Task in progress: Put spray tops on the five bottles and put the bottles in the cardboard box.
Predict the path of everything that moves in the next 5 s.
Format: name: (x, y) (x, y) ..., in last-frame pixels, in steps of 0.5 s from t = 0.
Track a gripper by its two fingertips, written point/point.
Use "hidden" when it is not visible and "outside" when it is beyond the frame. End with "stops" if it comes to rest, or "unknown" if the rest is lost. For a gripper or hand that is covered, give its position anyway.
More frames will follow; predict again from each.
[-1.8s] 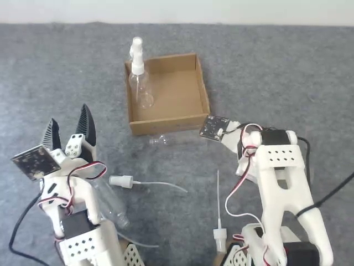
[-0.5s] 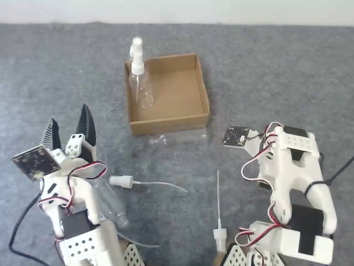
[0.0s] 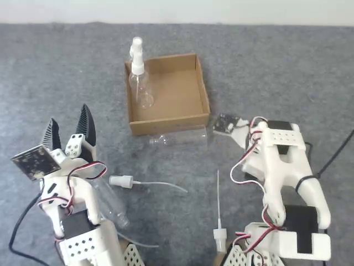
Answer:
clear plastic bottle: hidden hidden hidden hidden hidden hidden (256, 183) (244, 183) hidden (217, 162) (214, 158)
right gripper: (249, 181)/(280, 171) (239, 180)/(271, 169) (233, 181)/(265, 169) (233, 183)/(264, 171) (232, 186)/(264, 174) (231, 187)/(262, 175) (228, 187)/(257, 173) (222, 186)/(249, 170) (209, 175)/(237, 159) (195, 163)/(223, 144) (190, 152)/(217, 135)

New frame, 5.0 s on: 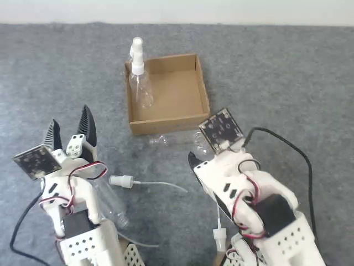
clear plastic bottle: (214, 158) (211, 153) (219, 148) (202, 157) (186, 165) (186, 165) (188, 165) (195, 161) (203, 157) (219, 150) (237, 143)
left gripper: (54, 119)/(86, 105) (56, 118)/(87, 104) (69, 115)/(102, 105) (97, 114)/(131, 110) (125, 117)/(158, 119) (139, 124)/(171, 132) (144, 125)/(176, 135) (132, 123)/(164, 130) (119, 121)/(152, 125) (119, 127)/(153, 133) (119, 136)/(155, 143)
right gripper: (190, 152)/(217, 135) (189, 146)/(213, 133) (198, 137)/(222, 128) (180, 149)/(202, 135) (164, 160)/(184, 142) (164, 160)/(184, 142) (165, 161)/(185, 142) (174, 156)/(195, 140) (183, 150)/(204, 137) (200, 139)/(223, 130) (219, 129)/(243, 125)

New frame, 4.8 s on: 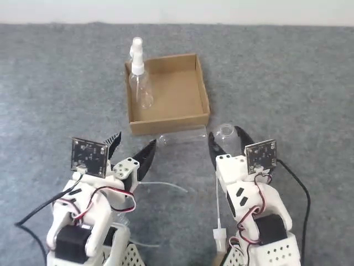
clear plastic bottle: (230, 145) (247, 141) (265, 136) (279, 132) stops
white spray top with curved tube: (141, 182) (141, 182) (141, 182) (141, 182) (141, 187) (140, 195) (139, 196) (139, 196) (137, 205) (133, 217) (134, 217)
left gripper: (121, 132)/(156, 139) (117, 143)/(152, 149) (114, 154)/(149, 159) (111, 165)/(145, 170) (112, 174)/(144, 177) (116, 173)/(141, 173) (115, 168)/(136, 169) (112, 175)/(142, 176) (120, 187)/(151, 190) (131, 187)/(157, 192) (138, 171)/(157, 178)
right gripper: (211, 132)/(235, 126) (231, 125)/(255, 124) (251, 118)/(275, 122) (267, 112)/(291, 120) stops

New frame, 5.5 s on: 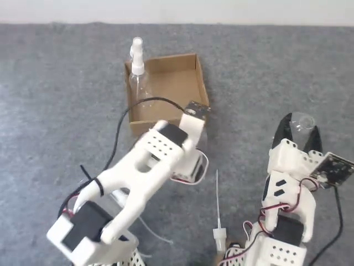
clear plastic bottle: (300, 134) (310, 135) stops
white spray top with straight tube: (219, 219) (219, 219) (218, 219) (214, 219) (207, 220) (205, 220) (206, 220) (206, 220) (204, 220) (203, 221) (201, 222)
left gripper: (168, 177)/(181, 182) (185, 182)/(195, 187) (197, 189)/(207, 195) (197, 185)/(207, 190) (193, 176)/(200, 179) (191, 175)/(198, 178) (191, 180)/(200, 184) (190, 184)/(202, 190) (190, 183)/(198, 187) (188, 178)/(194, 181) (185, 172)/(191, 175)
right gripper: (291, 113)/(316, 126) (302, 113)/(326, 127) stops

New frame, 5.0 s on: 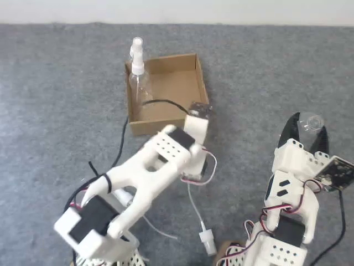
clear plastic bottle: (308, 135) (308, 135) (308, 135) (308, 135) (308, 135) (308, 135) (304, 134) (303, 133) (303, 133) (300, 132) (300, 132)
white spray top with straight tube: (201, 222) (203, 221) (203, 222) (189, 211) (173, 197) (157, 184) (153, 185) stops
left gripper: (185, 172)/(191, 175) (187, 171)/(192, 174) (186, 174)/(191, 177) (166, 165)/(172, 167) (143, 151)/(149, 154) (119, 138)/(126, 140) (83, 137)/(91, 135) (75, 138)/(85, 135) (77, 141)/(92, 136) (96, 146)/(115, 146) (111, 149)/(130, 152)
right gripper: (299, 112)/(324, 126) (299, 112)/(324, 126) (299, 112)/(324, 126) (299, 112)/(324, 126) (299, 112)/(324, 126) (299, 112)/(324, 126) (295, 111)/(320, 124) (294, 111)/(319, 124) (294, 111)/(319, 124) stops

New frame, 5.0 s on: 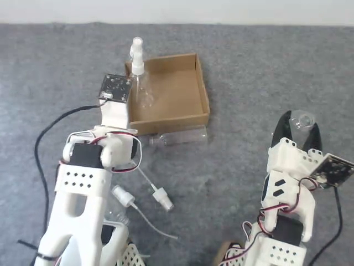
clear plastic bottle: (300, 132) (300, 132) (300, 132) (300, 132) (300, 132) (300, 132) (300, 132) (300, 132) (300, 132) (294, 131) (282, 130)
white spray top with straight tube: (152, 185) (152, 185) (152, 185) (152, 185) (152, 185) (152, 185) (151, 186) (147, 188) (140, 196) (142, 196) hidden
left gripper: (111, 149)/(130, 152) (122, 155)/(141, 160) (127, 158)/(140, 173) (136, 169)/(138, 188) (146, 176)/(143, 194) (155, 183)/(147, 199) (160, 188)/(151, 203) (159, 193)/(151, 205) (154, 199)/(147, 209) (158, 197)/(154, 207) (161, 187)/(163, 197)
right gripper: (291, 110)/(316, 123) (291, 110)/(316, 123) (291, 110)/(316, 123) (291, 110)/(316, 123) (291, 110)/(316, 123) (291, 110)/(316, 123) (291, 110)/(316, 123) (291, 110)/(316, 123) (291, 110)/(316, 123) (284, 110)/(309, 121) (270, 110)/(296, 119)

